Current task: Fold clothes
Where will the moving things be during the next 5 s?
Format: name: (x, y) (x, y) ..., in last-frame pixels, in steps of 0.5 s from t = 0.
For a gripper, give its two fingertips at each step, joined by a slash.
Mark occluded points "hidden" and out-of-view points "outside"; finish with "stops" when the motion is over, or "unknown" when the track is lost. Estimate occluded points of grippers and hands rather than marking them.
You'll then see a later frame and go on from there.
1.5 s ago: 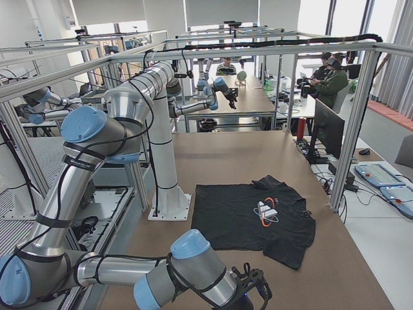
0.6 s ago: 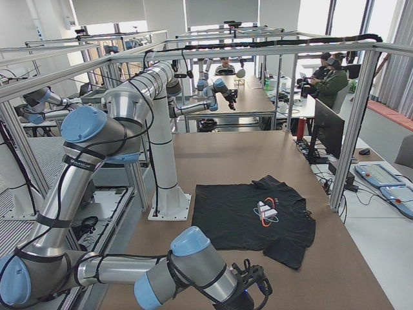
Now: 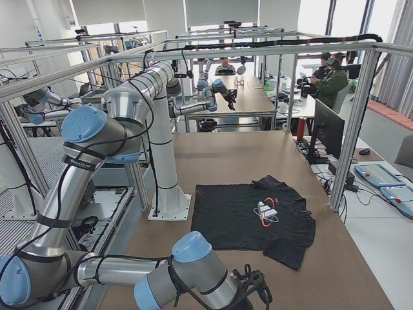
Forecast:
right gripper: outside outside outside (306, 284)/(303, 276) (300, 280)/(297, 272) (299, 276)/(297, 270) (299, 272)/(296, 267) (298, 267)/(296, 265) (296, 255)/(294, 254) (292, 241)/(291, 241) (286, 227)/(285, 226)

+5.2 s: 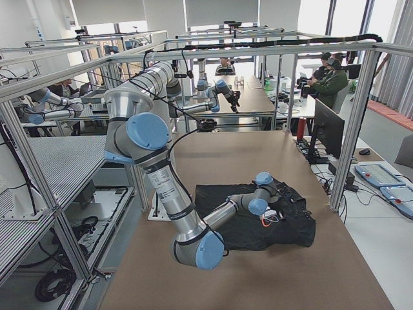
right gripper: (283, 220)/(282, 219) (280, 220)/(279, 219) (277, 220)/(276, 219) (275, 220)/(273, 220) (275, 221)/(274, 220) (277, 223)/(275, 221) (279, 225)/(276, 221) (279, 228)/(277, 222) (278, 234)/(275, 228) (270, 237)/(268, 231) (262, 239)/(260, 233)

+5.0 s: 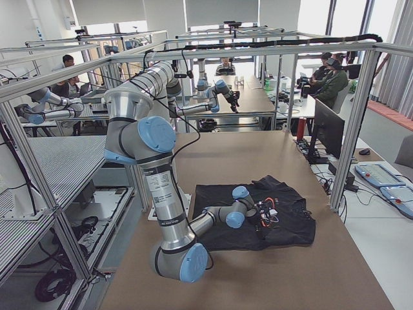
left gripper: (237, 112)/(234, 112) (237, 113)/(234, 112) (241, 119)/(238, 118) (253, 135)/(250, 134) (265, 152)/(263, 151) (267, 162)/(266, 161) (270, 172)/(269, 170) (269, 174)/(269, 172) stops
right gripper: (262, 239)/(260, 233) (252, 237)/(250, 231) (244, 234)/(242, 229) (243, 232)/(241, 227) stops

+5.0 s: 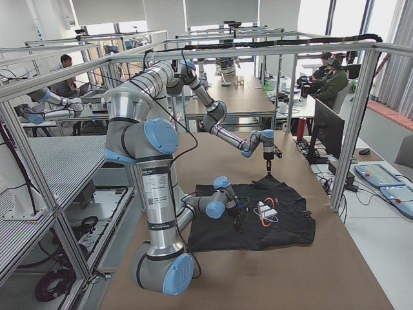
left gripper: (270, 174)/(268, 174) (271, 177)/(270, 177) (273, 179)/(271, 179) (274, 182)/(273, 182) (273, 185)/(271, 185) (272, 188)/(270, 188) (274, 190)/(272, 190) (276, 191)/(275, 191) (279, 189)/(277, 190) (280, 187)/(276, 188) (264, 185)/(259, 184)
right gripper: (241, 232)/(238, 227) (241, 233)/(238, 228) (241, 233)/(238, 228) (241, 233)/(238, 228) (240, 234)/(238, 228) (240, 234)/(237, 229) (240, 235)/(237, 229) (240, 235)/(237, 229) (239, 235)/(237, 229) (238, 235)/(235, 230) (228, 237)/(225, 232)

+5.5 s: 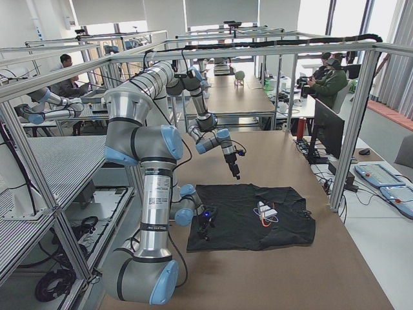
left gripper: (239, 179)/(235, 177) (237, 179)/(233, 177) (236, 180)/(231, 178) (234, 180)/(230, 178) (232, 180)/(228, 178) (219, 181)/(215, 180) (205, 183)/(202, 181) (198, 183)/(196, 182) (198, 183)/(196, 183) (197, 183)/(195, 183) (196, 179)/(195, 179)
right gripper: (207, 241)/(201, 237) (190, 248)/(184, 244) (186, 251)/(181, 247) (186, 249)/(182, 247) (185, 246)/(183, 244) (184, 244)/(182, 243) (182, 243)/(180, 241) (181, 242)/(180, 241) (182, 243)/(180, 241) (182, 242)/(180, 241) (183, 238)/(181, 237)

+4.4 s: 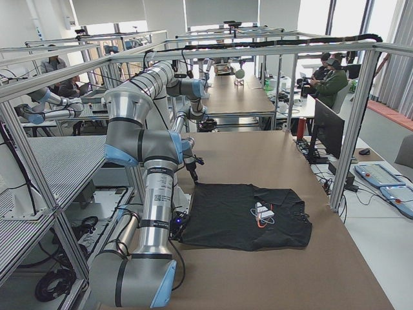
black printed T-shirt: (247, 217) (246, 216) (246, 215) (253, 216) (260, 217) (267, 218) (272, 220) (275, 221) stops
left gripper: (197, 183)/(196, 183) (196, 180)/(195, 180) (198, 176)/(196, 176) (213, 172)/(212, 172) (228, 169)/(227, 169) (244, 165)/(243, 165) (253, 167)/(252, 167) (262, 169)/(261, 169) (271, 171)/(270, 171) (280, 174)/(278, 174) (282, 174)/(279, 174)
right gripper: (182, 243)/(180, 242) (183, 239)/(181, 237) (185, 235)/(183, 234) (207, 234)/(205, 233) (229, 233)/(227, 232) (250, 232)/(249, 231) (273, 231)/(272, 229) (291, 231)/(289, 230) (297, 234)/(296, 233) (304, 237)/(302, 236) (306, 239)/(302, 236)

